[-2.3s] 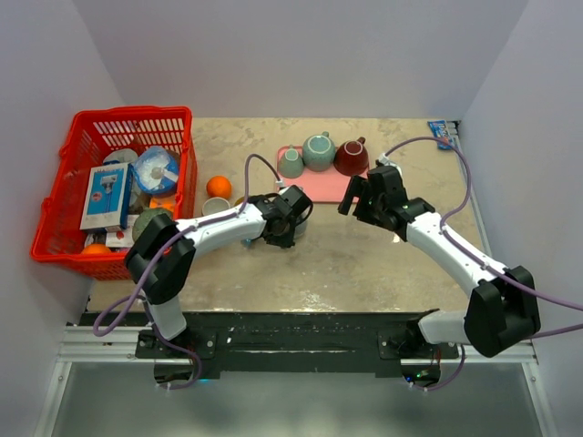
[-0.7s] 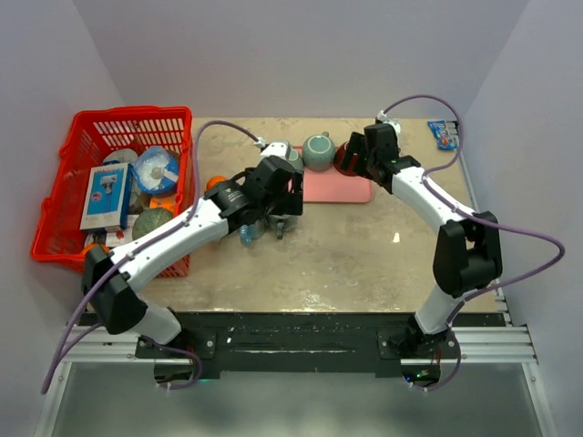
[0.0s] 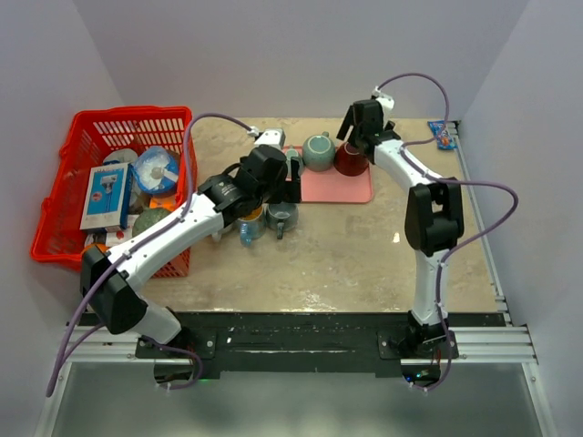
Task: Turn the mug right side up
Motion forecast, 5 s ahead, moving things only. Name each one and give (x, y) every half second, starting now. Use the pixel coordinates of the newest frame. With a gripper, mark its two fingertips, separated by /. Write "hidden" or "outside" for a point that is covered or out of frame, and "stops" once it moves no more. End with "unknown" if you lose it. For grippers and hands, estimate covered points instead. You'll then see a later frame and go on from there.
dark red flowered mug: (351, 157) (351, 157) (351, 171) (351, 182) (351, 182) (352, 180) (350, 175) (348, 169) (347, 171) (347, 183) (346, 191)
robot's left gripper: (266, 187)/(298, 189) (266, 184)/(297, 185) (264, 183)/(296, 184) (265, 184)/(296, 185) (265, 186)/(296, 186) (264, 186)/(295, 186) (266, 185)/(297, 186) (277, 176)/(307, 179) (291, 160)/(319, 167) (316, 142)/(331, 153) (333, 157)/(337, 162)
robot's right gripper: (347, 134)/(372, 144) (352, 138)/(371, 146) (356, 148)/(363, 152) (354, 163)/(363, 166) (354, 163)/(356, 163) (354, 159)/(358, 160) (353, 156)/(357, 156) (353, 144)/(355, 145) (345, 143)/(346, 143) (345, 154)/(345, 153) (342, 161)/(342, 160)

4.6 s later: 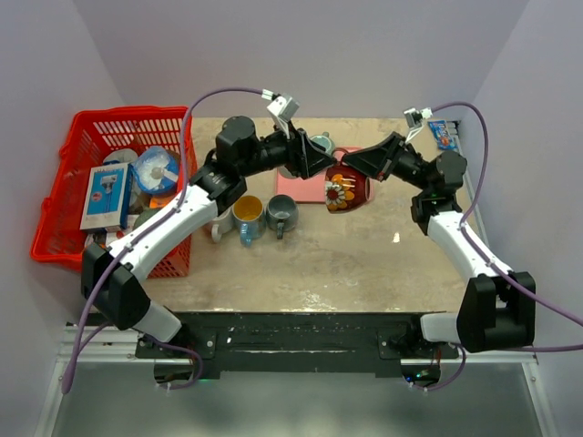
dark red flowered mug: (347, 187) (346, 192) (343, 196) (333, 205) (329, 219) (327, 242) (321, 239) (321, 228) (319, 219) (330, 210) (327, 213)
robot's left gripper: (325, 149)/(336, 159) (334, 159)/(338, 163) (337, 165)/(339, 167) (328, 170)/(331, 172) (323, 188)/(326, 191) (343, 221)/(345, 226) (342, 228)/(342, 234) (340, 236)/(338, 241) (344, 230)/(341, 234) (345, 221)/(337, 231) (344, 222)/(337, 234)
robot's right gripper: (343, 157)/(344, 156) (341, 163)/(341, 162) (337, 168)/(337, 167) (331, 171)/(333, 168) (342, 168)/(358, 172) (384, 182)/(405, 197) (387, 189)/(408, 206) (394, 197)/(415, 214) stops

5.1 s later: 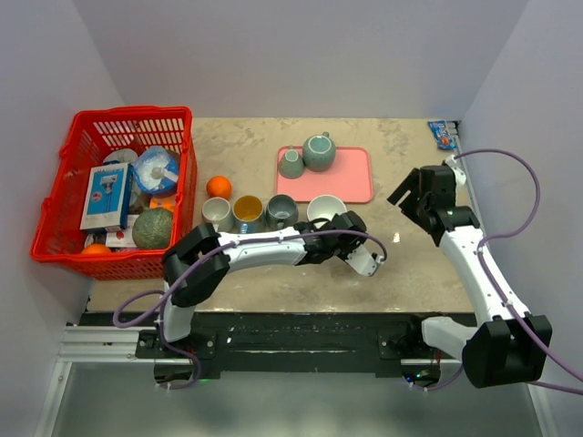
small green mug: (291, 163) (291, 163) hidden (291, 163) (291, 163) (291, 163) (291, 163) (291, 165) (291, 173) (294, 185) (304, 165)
robot's left gripper: (344, 221)/(337, 233) (338, 202)/(338, 222) (300, 173)/(325, 197) (272, 143)/(305, 152) (271, 147)/(300, 155) (275, 156)/(301, 163) (280, 161)/(304, 167) (283, 161)/(300, 165) (281, 170)/(300, 175) (283, 180)/(301, 186) (291, 161)/(309, 169)
robot's right gripper: (393, 197)/(415, 214) (367, 210)/(385, 220) (350, 213)/(360, 216) (338, 229)/(351, 233) (345, 220)/(369, 228) (353, 204)/(382, 214) (360, 204)/(389, 215) (362, 206)/(391, 217) (362, 204)/(390, 215) (356, 203)/(384, 214) (351, 192)/(378, 203)

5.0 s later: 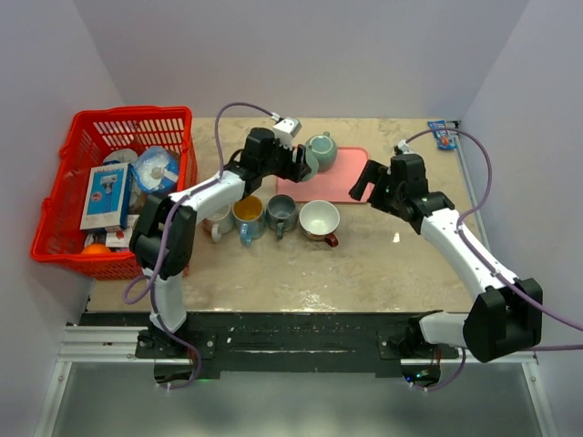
small green mug: (304, 165) (318, 167) (328, 171) (335, 171) (336, 168) (334, 166) (336, 167) (359, 177) (385, 211) (392, 245) (385, 251)
robot's left gripper: (291, 161)/(309, 169) (305, 161)/(318, 173) (314, 165)/(322, 177) (327, 166)/(329, 177) (328, 164)/(329, 174) (326, 162)/(328, 170) (324, 163)/(327, 170) (305, 156)/(321, 166) (281, 171)/(304, 179) (261, 166)/(288, 177) (249, 160)/(278, 171)
robot's right gripper: (351, 192)/(378, 203) (335, 155)/(358, 161) (326, 144)/(341, 142) (329, 143)/(338, 135) (336, 145)/(343, 137) (341, 145)/(345, 143) (346, 142)/(347, 142) (362, 151)/(364, 150) (378, 191)/(380, 189) (375, 233)/(376, 231) (361, 246)/(361, 244)

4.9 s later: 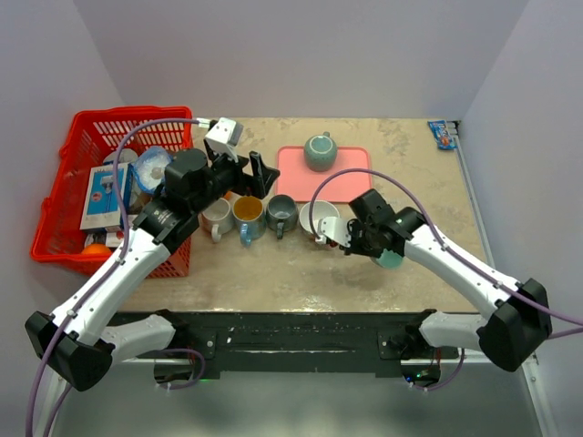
small green mug: (387, 253) (379, 245) (372, 241) (366, 238) (365, 238) (365, 238) (360, 233) (353, 235) (351, 237) (350, 236) (354, 232)
robot's left gripper: (249, 160)/(278, 171) (250, 160)/(279, 171) (251, 163)/(280, 174) (251, 165)/(280, 176) (253, 168)/(283, 178) (257, 172)/(285, 182) stops
robot's right gripper: (363, 248)/(363, 246) (355, 246)/(354, 243) (347, 242)/(346, 232) (339, 226)/(352, 201) (370, 217)/(400, 226) (375, 233)/(396, 249) (362, 223)/(385, 234) (354, 209)/(376, 214) (352, 206)/(376, 209) (344, 233)/(364, 233) (357, 235)/(365, 235)

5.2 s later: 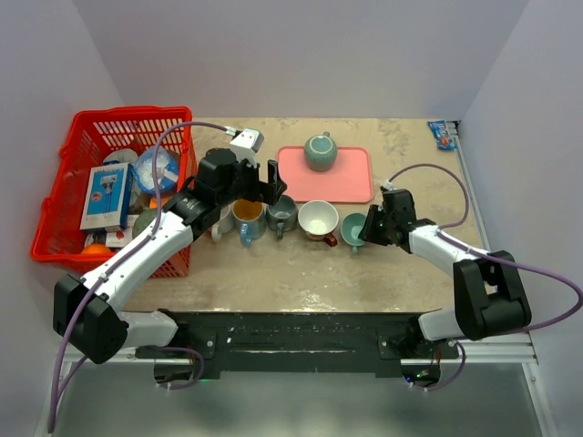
large round green mug: (320, 152) (320, 152) (320, 152) (320, 152) (320, 152) (318, 154) (314, 158) (310, 165) stops
robot's left gripper: (256, 176)/(285, 185) (256, 177)/(285, 186) (256, 177)/(285, 186) (256, 177)/(285, 186) (257, 175)/(286, 183) (263, 169)/(292, 177) (270, 168)/(298, 175) (272, 168)/(300, 174) (268, 171)/(296, 177) (265, 171)/(294, 176) (261, 175)/(290, 180)
robot's right gripper: (359, 236)/(365, 237) (353, 228)/(361, 232) (352, 228)/(364, 236) (361, 221)/(387, 232) (350, 159)/(373, 168) (328, 135)/(343, 145) (316, 146)/(328, 155) (314, 157)/(330, 165) (323, 134)/(340, 147) (320, 146)/(334, 157) (321, 149)/(331, 159)

